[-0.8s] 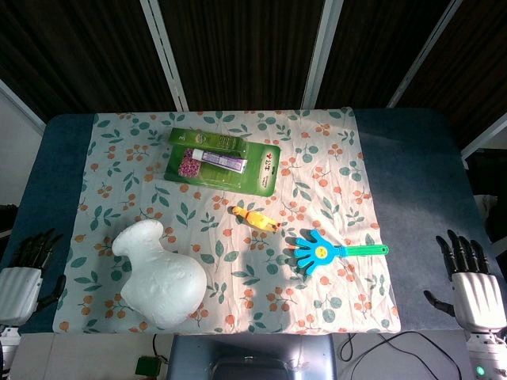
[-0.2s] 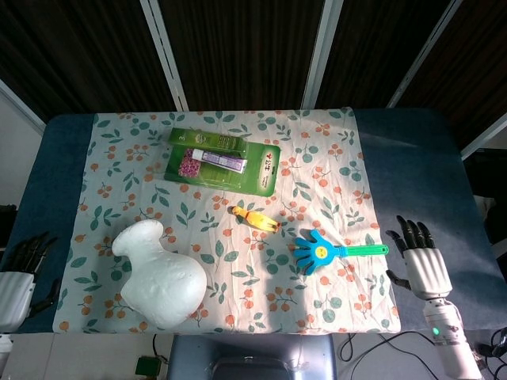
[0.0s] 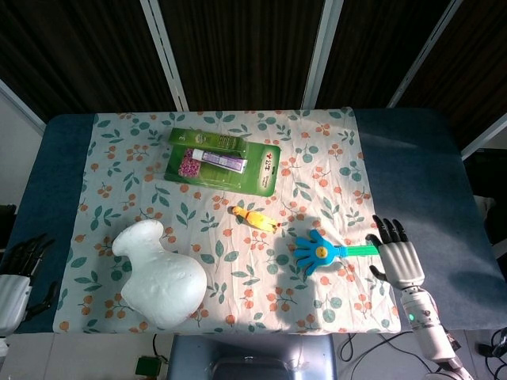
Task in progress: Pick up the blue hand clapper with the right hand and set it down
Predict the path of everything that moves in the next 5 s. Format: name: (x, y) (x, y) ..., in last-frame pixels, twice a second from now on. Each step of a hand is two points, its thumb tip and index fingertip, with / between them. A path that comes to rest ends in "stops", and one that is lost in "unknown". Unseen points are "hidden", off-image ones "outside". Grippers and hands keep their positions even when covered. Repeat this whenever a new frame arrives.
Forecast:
blue hand clapper with green handle: (332, 252) (332, 252) (332, 252) (329, 251) (324, 246) (320, 240) (318, 229) (328, 222) (323, 228) (337, 219) (321, 234)
right robot hand: (371, 267)/(367, 237) (359, 262)/(355, 240) (352, 260)/(350, 243) (349, 257)/(347, 243) (345, 255)/(343, 241) (342, 252)/(340, 240) (341, 244)/(338, 232) (348, 240)/(347, 227) (345, 243)/(342, 229) (355, 239)/(354, 224) (342, 247)/(339, 234)

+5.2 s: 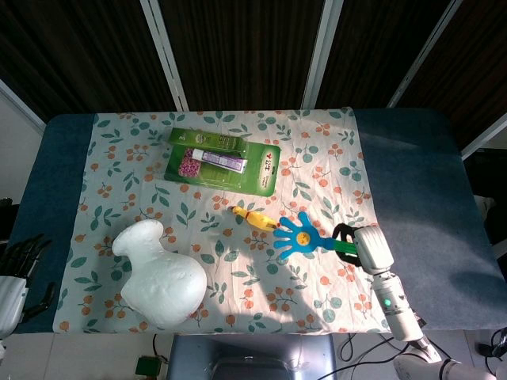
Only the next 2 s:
blue hand clapper with green handle: (314, 241) (321, 236) (315, 245) (316, 258) (317, 259)
right robot hand: (337, 251)/(334, 238) (341, 249)/(339, 236) (337, 255)/(333, 242) (340, 265)/(331, 222) (374, 274)/(373, 222)

